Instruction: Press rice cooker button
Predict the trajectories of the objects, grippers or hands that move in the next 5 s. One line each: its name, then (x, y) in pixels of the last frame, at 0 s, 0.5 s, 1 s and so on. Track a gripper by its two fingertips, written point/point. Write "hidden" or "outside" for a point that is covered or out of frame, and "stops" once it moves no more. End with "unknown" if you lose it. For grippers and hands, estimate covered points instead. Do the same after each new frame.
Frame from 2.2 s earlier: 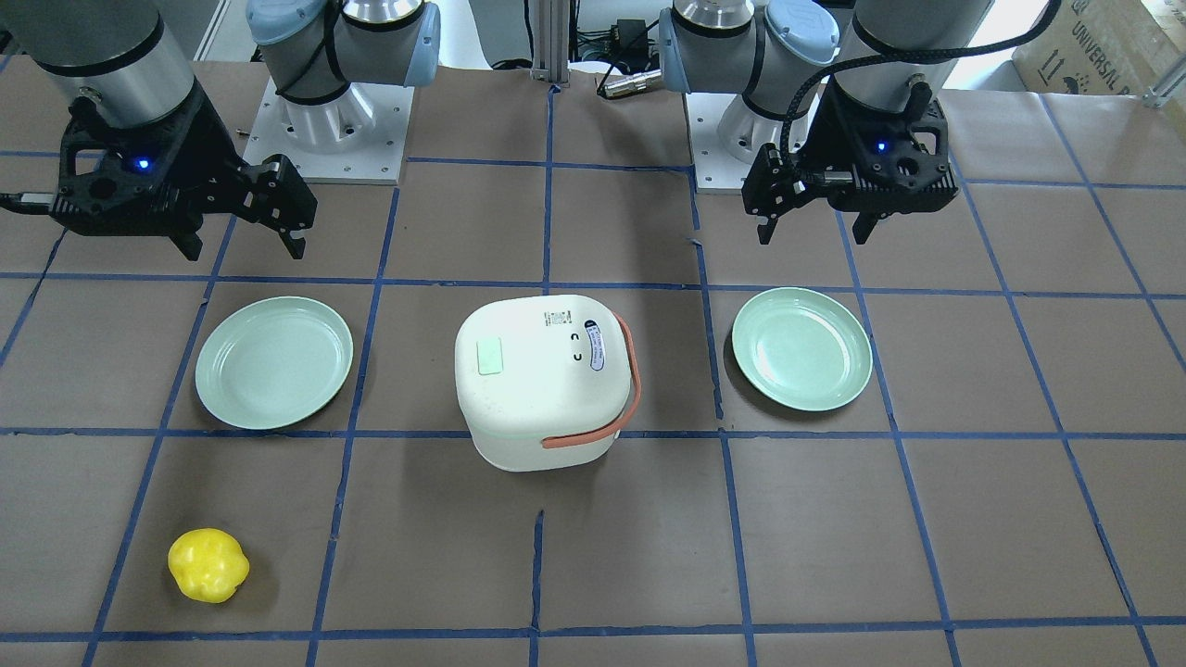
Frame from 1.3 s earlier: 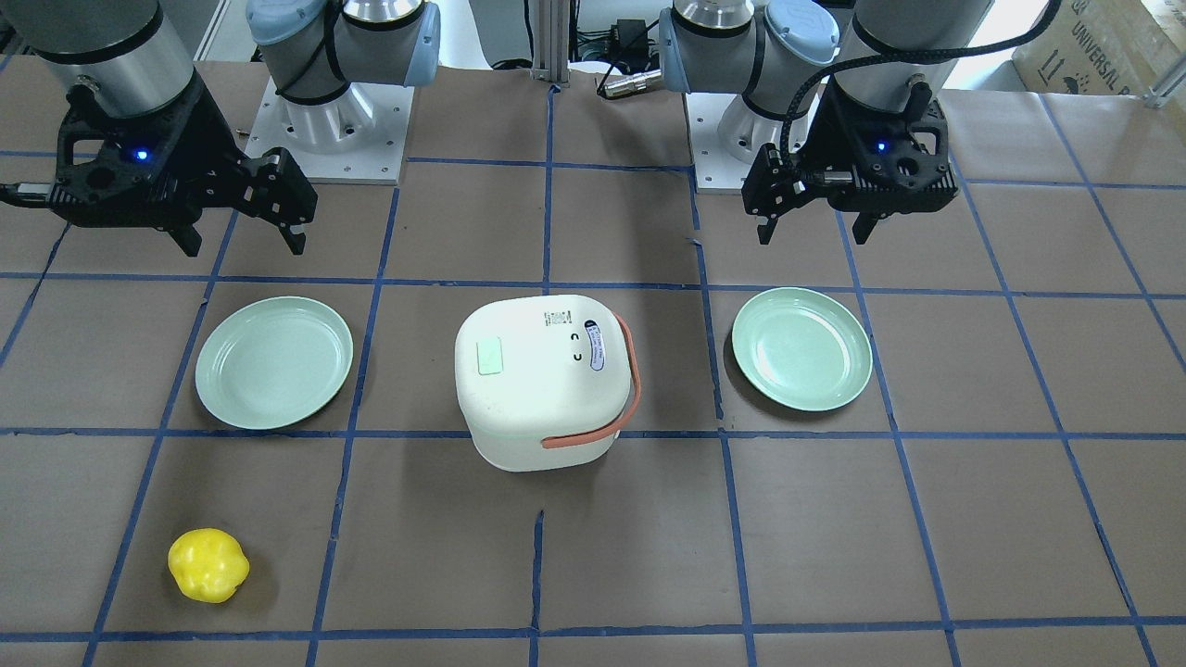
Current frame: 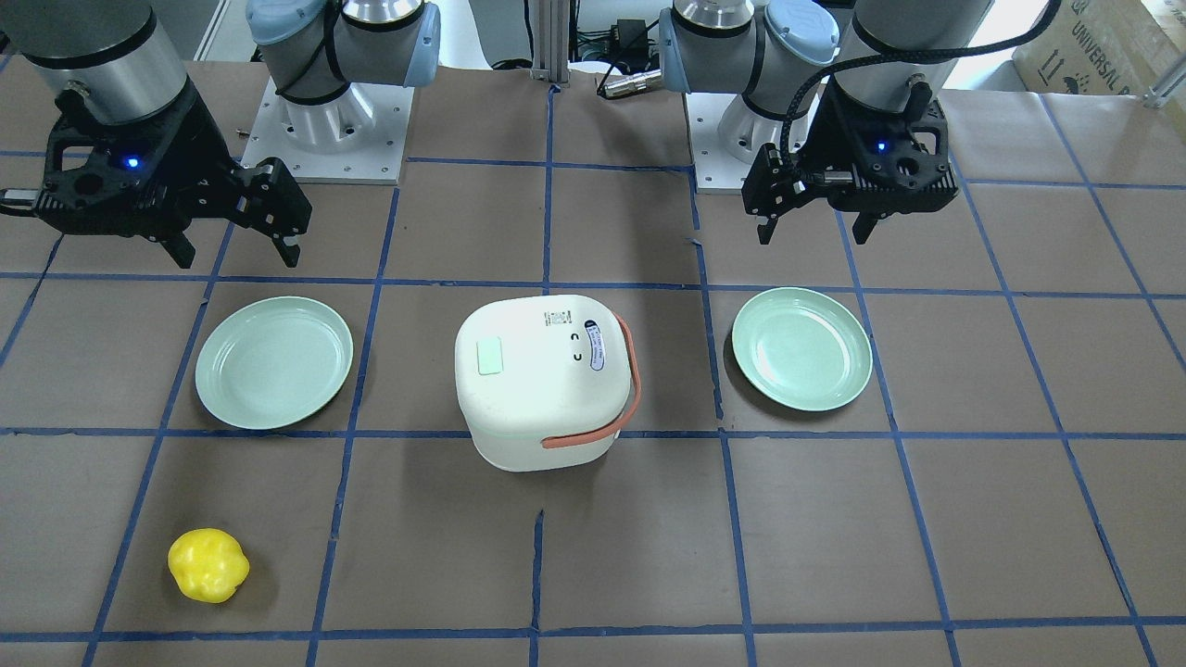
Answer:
robot's right gripper: (287, 253)/(187, 250) (279, 255)/(179, 251) (272, 267)/(170, 263) (269, 272)/(166, 268) (267, 272)/(171, 268) (244, 275)/(211, 274) (246, 267)/(246, 267) (277, 262)/(276, 262) (302, 261)/(301, 261) (327, 262)/(326, 262) (387, 276)/(386, 276)

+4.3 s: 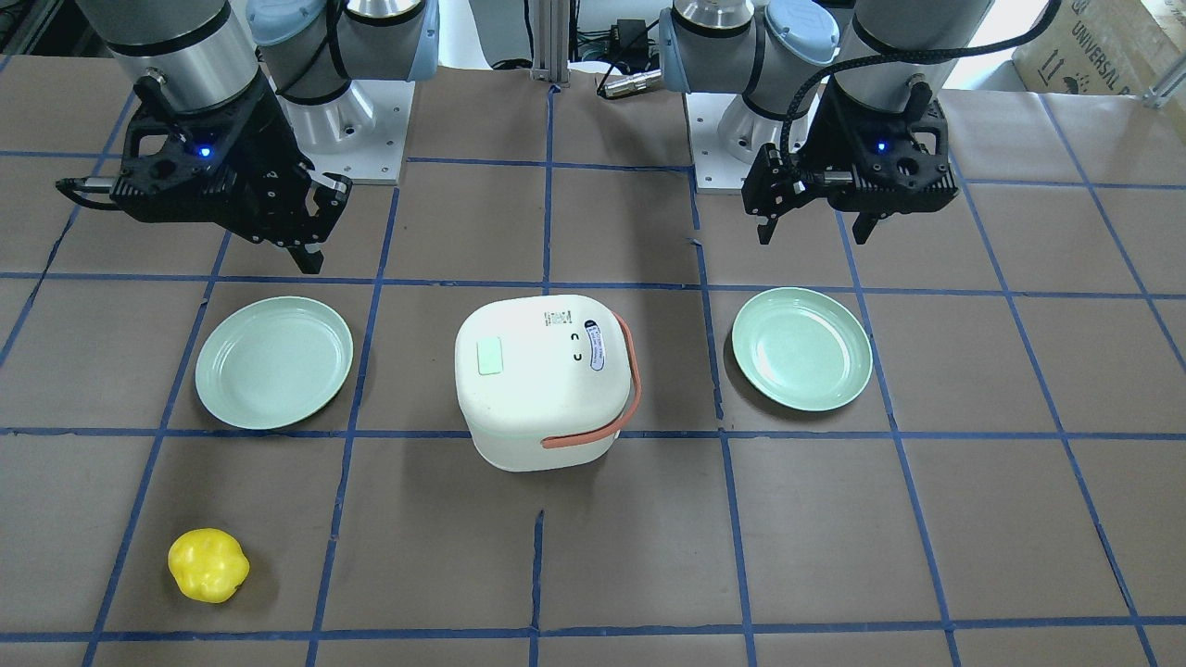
robot's right gripper: (312, 260)/(311, 260) (372, 274)/(372, 274) (407, 282)/(407, 282) (447, 295)/(446, 295) (468, 300)/(467, 300) (479, 319)/(479, 319) (480, 334)/(480, 334) (480, 338)/(479, 338) (479, 344)/(479, 344) (469, 352)/(469, 352) (458, 325)/(458, 325)

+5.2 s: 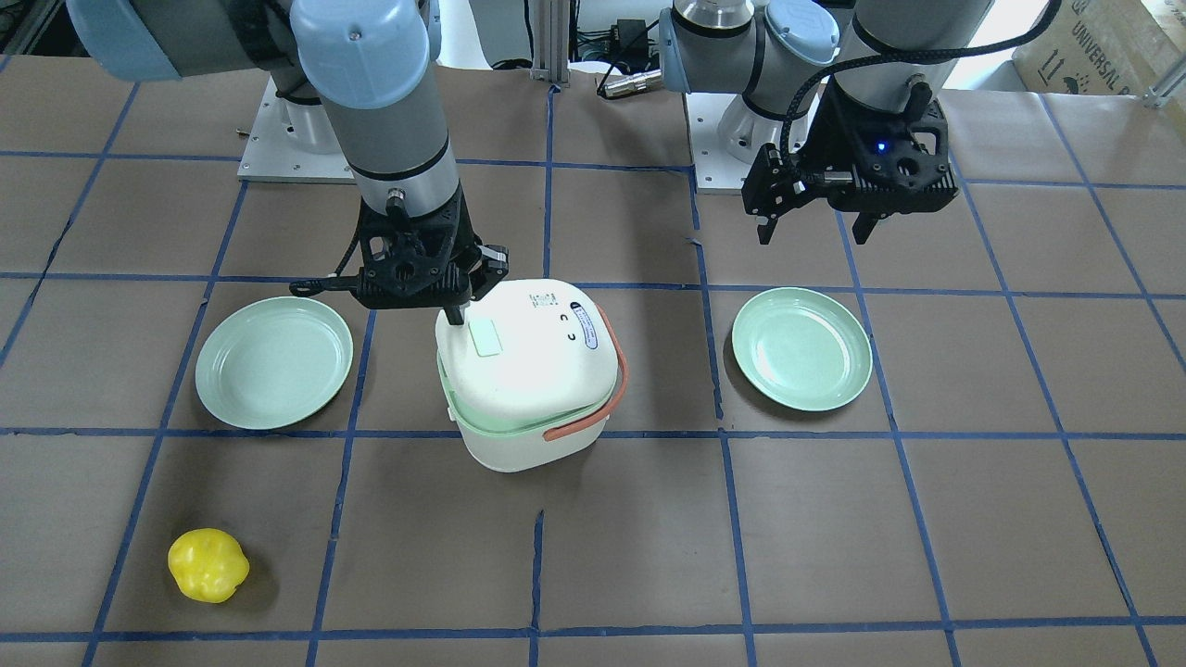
robot's right gripper: (449, 307)/(449, 307) (421, 277)/(415, 277) (377, 285)/(297, 283) (296, 274)/(191, 269) (254, 241)/(147, 236) (235, 225)/(132, 214) (242, 230)/(143, 216) (238, 235)/(137, 224) stops

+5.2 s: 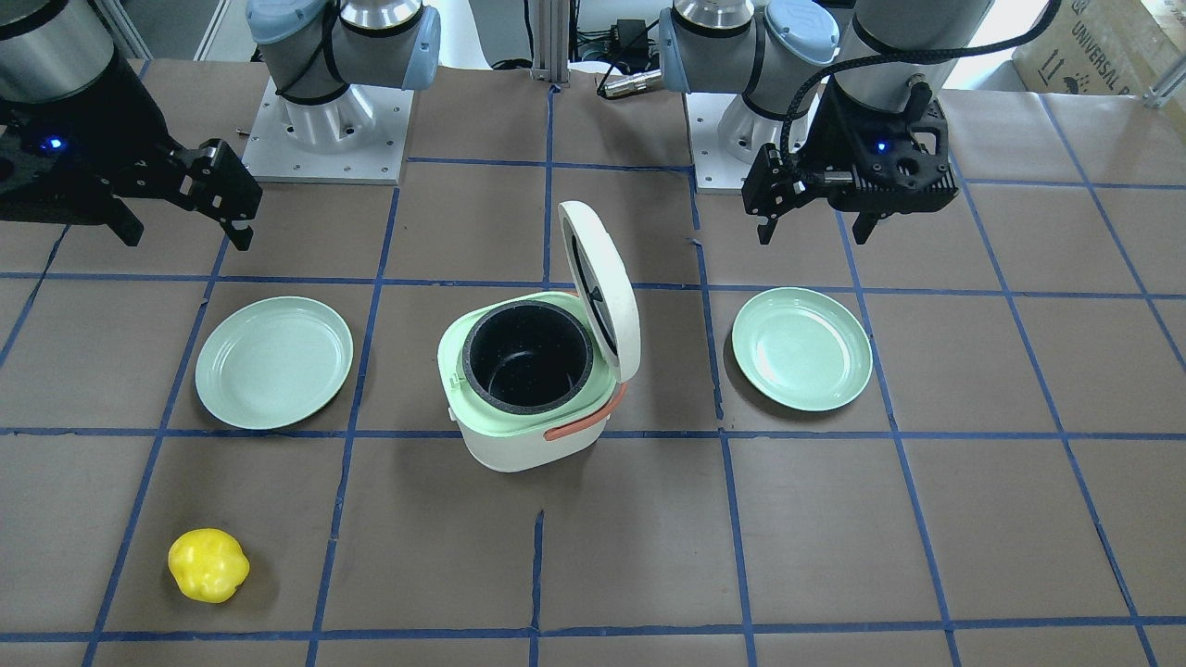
robot's right gripper: (243, 238)/(137, 229) (290, 235)/(183, 232) (295, 236)/(188, 232) (354, 224)/(248, 225) (390, 218)/(288, 224) (430, 212)/(334, 225) (435, 221)/(338, 234) (409, 228)/(310, 239) (314, 247)/(211, 249) (303, 243)/(198, 243) (303, 240)/(198, 240)

